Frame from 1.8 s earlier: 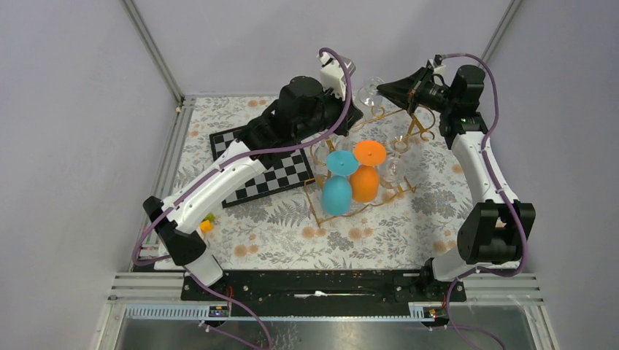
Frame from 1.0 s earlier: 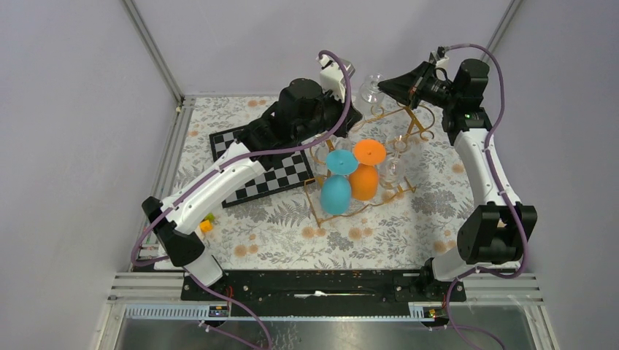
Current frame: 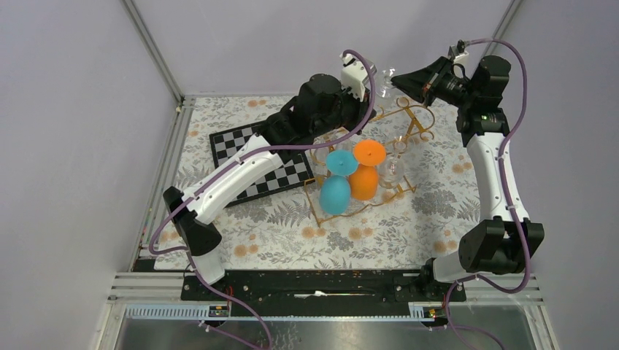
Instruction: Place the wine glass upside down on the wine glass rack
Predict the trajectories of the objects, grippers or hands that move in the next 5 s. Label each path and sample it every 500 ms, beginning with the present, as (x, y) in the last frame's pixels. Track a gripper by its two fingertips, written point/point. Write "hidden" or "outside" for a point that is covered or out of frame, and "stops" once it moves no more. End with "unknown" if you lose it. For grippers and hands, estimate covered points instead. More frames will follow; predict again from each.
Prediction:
clear wine glass: (384, 86) (378, 91) (373, 100) (372, 107) (374, 111) (378, 115) (382, 119) (386, 123) hidden hidden hidden
robot's left gripper: (373, 111)/(374, 111) (374, 110)/(375, 111) (371, 115)/(373, 116) (368, 114)/(370, 116) (367, 118)/(370, 120) (367, 120)/(371, 123) (374, 125)/(374, 125) (379, 132)/(380, 132) stops
robot's right gripper: (392, 80)/(392, 80) (389, 83)/(389, 83) (378, 93)/(378, 93) (378, 100)/(378, 100) (379, 103)/(379, 103) (380, 108)/(380, 108) stops

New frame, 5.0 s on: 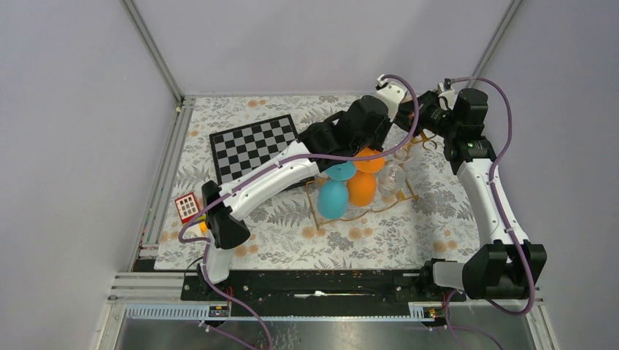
orange wine glass: (365, 177) (365, 178) (365, 178) (364, 179) (363, 180) (363, 182) (357, 186) (355, 189) (358, 191) stops
robot's left gripper: (381, 128)/(381, 128) (383, 129)/(383, 129) (384, 130)/(384, 130) (383, 133)/(383, 133) (384, 135)/(384, 135) (385, 135)/(385, 135) (382, 136)/(382, 136) (376, 131)/(376, 132) (374, 131)/(374, 131) (357, 111)/(357, 111) (358, 107)/(358, 107)

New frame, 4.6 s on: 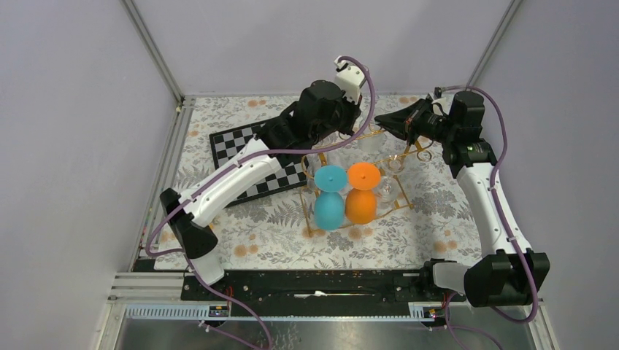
clear wine glass: (369, 133) (369, 131) (388, 114) (414, 93) (419, 138) (415, 153) (414, 158) stops
robot's left gripper: (359, 111)/(359, 111) (355, 108)/(356, 109) (320, 97)/(341, 105) (283, 102)/(306, 102) (283, 120)/(302, 114) (288, 131)/(305, 124) (294, 133)/(310, 125) (300, 123)/(316, 116) (306, 129)/(322, 123) (307, 132)/(317, 128) (313, 129)/(315, 129)
robot's right gripper: (375, 119)/(375, 119) (375, 118)/(375, 118) (375, 96)/(375, 96) (423, 80)/(423, 80) (426, 120)/(426, 120) (423, 139)/(423, 139) (423, 146)/(421, 154) (427, 147)/(425, 161) (432, 141)/(432, 154) (433, 134)/(434, 148) (434, 129)/(434, 143)

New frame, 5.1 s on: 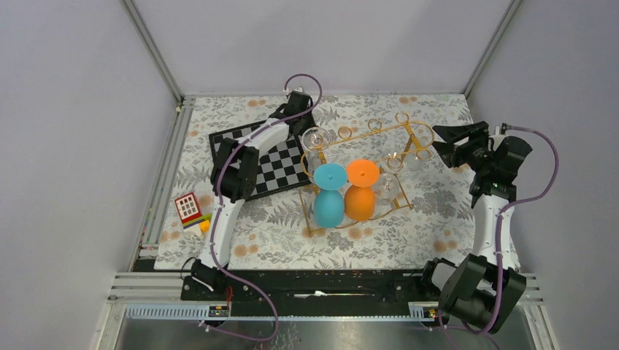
clear champagne flute: (321, 127) (305, 111) (265, 128) (267, 176) (289, 194) (302, 198) (300, 190) (292, 185) (279, 163) (292, 120) (305, 85)
robot's left gripper: (314, 129)/(316, 128) (303, 80)/(304, 80) (268, 105)/(270, 106) (284, 172)/(285, 174) (314, 203)/(314, 205) (309, 194)/(309, 197) (313, 184)/(314, 186) (307, 180)/(308, 182) (276, 161)/(297, 196) (263, 161)/(287, 192) (264, 170)/(287, 200)
robot's right gripper: (435, 127)/(434, 141) (443, 111)/(442, 125) (418, 101)/(417, 114) (362, 145)/(361, 157) (336, 162)/(335, 173) (333, 164)/(332, 175) (326, 166)/(325, 170) (314, 168)/(314, 168) (305, 141)/(305, 141) (297, 100)/(297, 100) (320, 59)/(320, 59)

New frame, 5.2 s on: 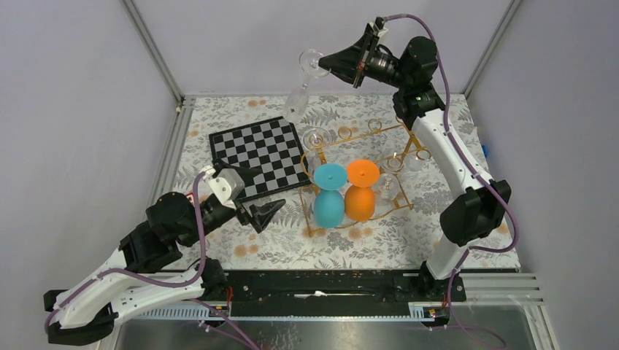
clear champagne flute: (303, 87) (319, 111) (332, 129) (337, 137) (340, 146) stops
robot's left gripper: (263, 170)/(286, 199) (263, 172)/(287, 199) (264, 173)/(288, 197) (266, 175)/(290, 199) (267, 174)/(292, 197) (269, 173)/(297, 189) (248, 171)/(277, 173) (228, 175)/(255, 170) (222, 174)/(248, 167) (211, 177)/(238, 171) (211, 173)/(238, 169)
robot's right gripper: (319, 62)/(319, 62) (337, 91)/(337, 91) (343, 111)/(343, 111) (349, 118)/(349, 118) (351, 129)/(351, 129) (354, 126)/(358, 134) (371, 106)/(379, 117) (434, 113)/(458, 130) (457, 178)/(482, 200) (432, 196)/(455, 209) (417, 184)/(444, 190)

